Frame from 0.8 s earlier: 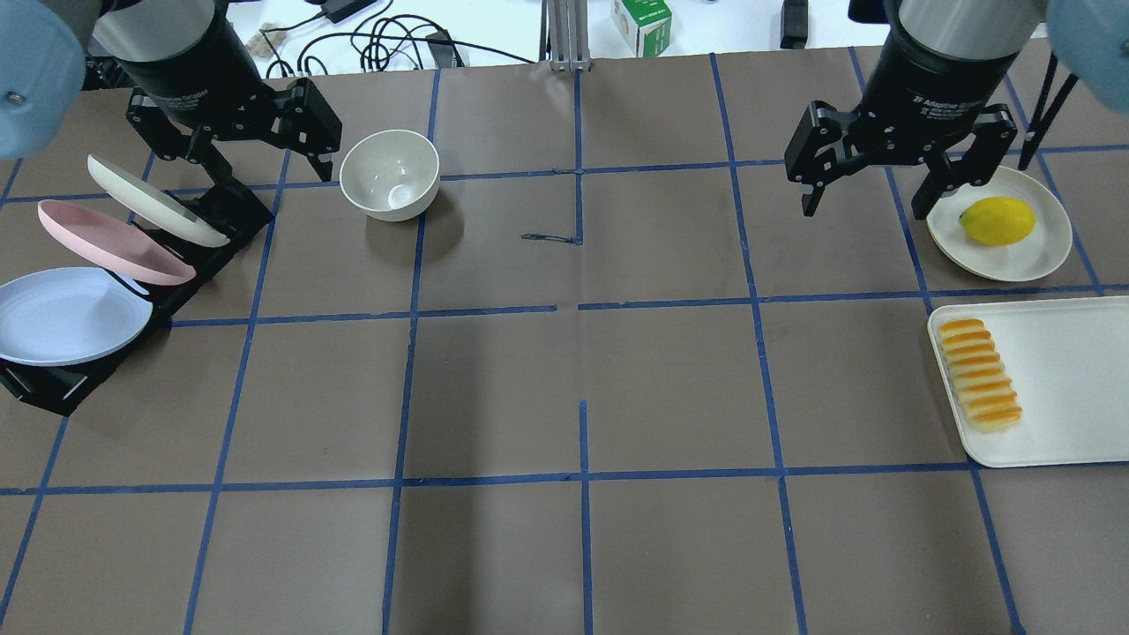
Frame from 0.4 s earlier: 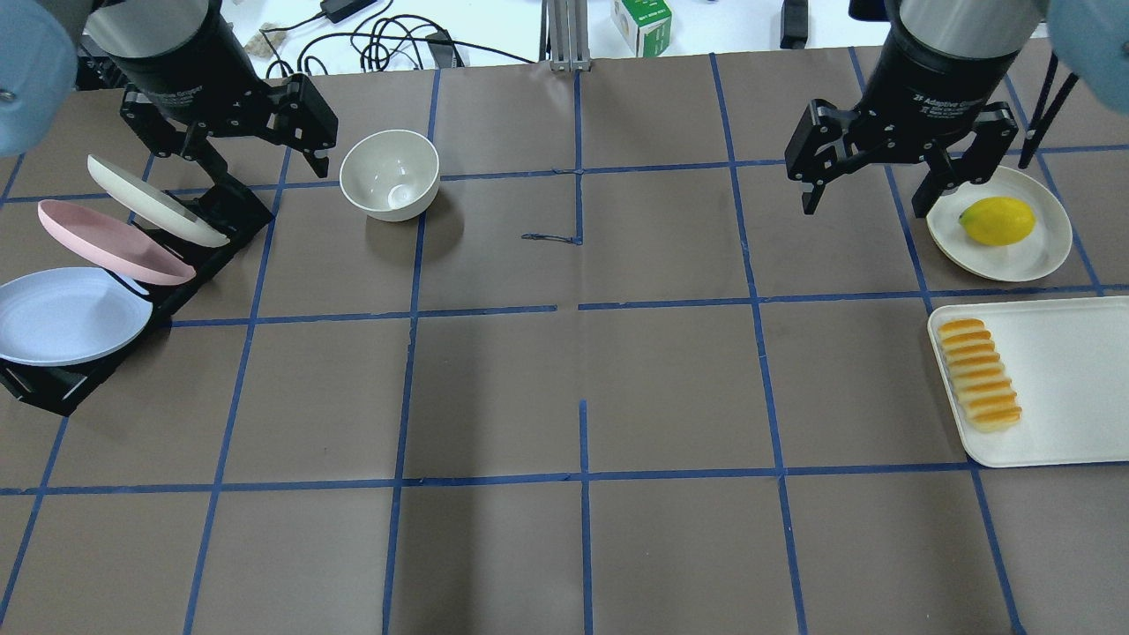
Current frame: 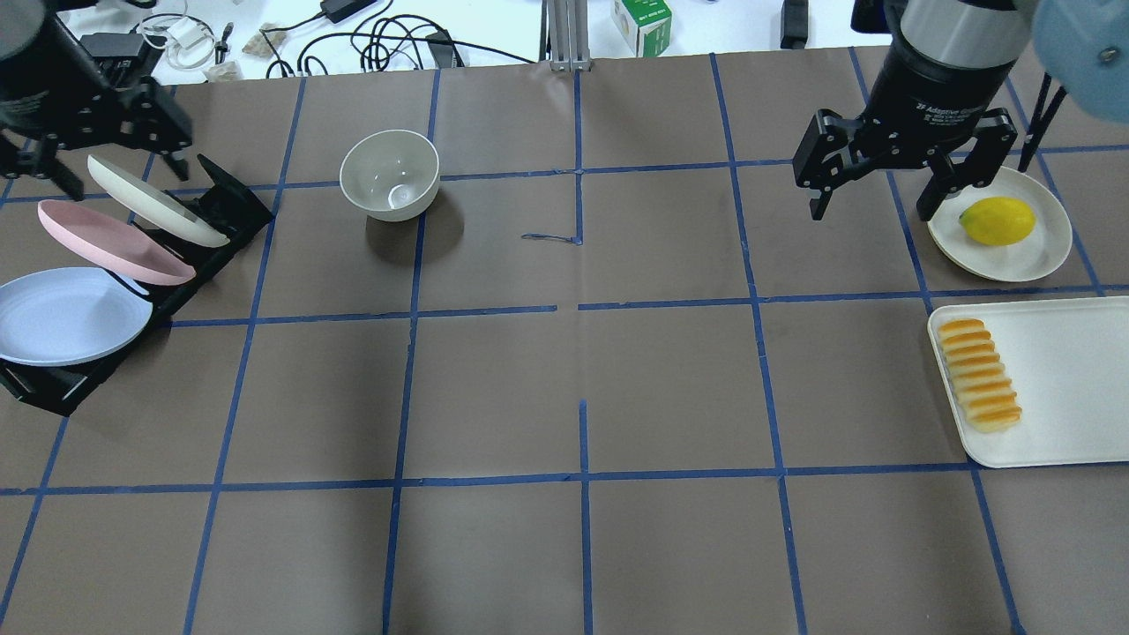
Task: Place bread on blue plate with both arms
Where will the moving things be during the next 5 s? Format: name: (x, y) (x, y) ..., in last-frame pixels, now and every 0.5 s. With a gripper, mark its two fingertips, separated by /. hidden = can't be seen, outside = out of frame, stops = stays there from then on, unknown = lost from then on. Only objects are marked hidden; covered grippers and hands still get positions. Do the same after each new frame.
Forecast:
blue plate: (69, 316) (69, 316) (69, 316) (69, 316) (69, 316) (67, 325) (52, 379) (207, 357) (375, 329) (542, 301) (566, 300)
ridged golden bread: (979, 374) (979, 374) (979, 374) (979, 374) (979, 374) (986, 378) (1032, 336) (940, 307) (838, 279) (735, 252) (655, 271)
robot's left gripper: (88, 195)/(184, 176) outside/(14, 236) outside outside/(9, 302) outside outside outside (91, 359)/(91, 359) (331, 320)/(331, 320) (484, 306)/(484, 306) (506, 304)/(506, 304)
robot's right gripper: (818, 213)/(916, 215) (899, 236)/(987, 239) (931, 295)/(1008, 292) (942, 335)/(1011, 334) (939, 352)/(1004, 351) (966, 360)/(982, 359) (1010, 317)/(1021, 317) (1003, 247)/(1012, 246) (871, 214)/(880, 214) (732, 212)/(740, 213) (651, 233)/(659, 234)

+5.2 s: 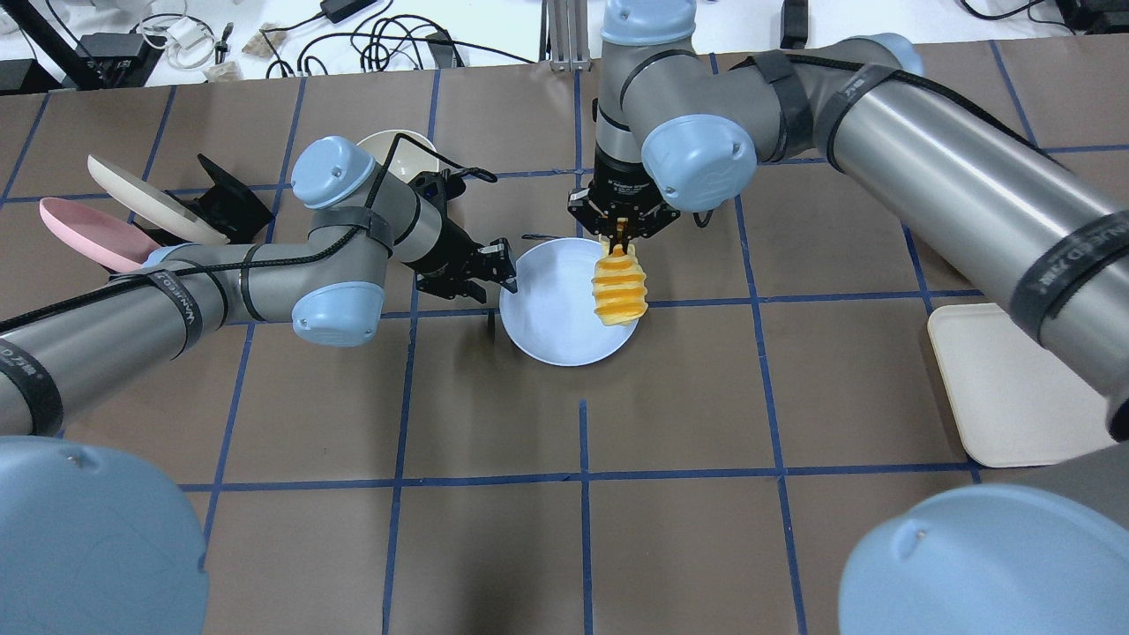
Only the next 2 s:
ridged golden bread: (617, 282) (592, 305) stops
robot's left gripper: (490, 297)/(511, 289) (419, 264)/(478, 244) (342, 223)/(419, 205) (297, 224)/(386, 206) (289, 229)/(381, 210)
robot's right gripper: (617, 249)/(624, 250) (586, 281)/(593, 282) (567, 285)/(598, 287) (563, 257)/(628, 262) (685, 207)/(763, 214)

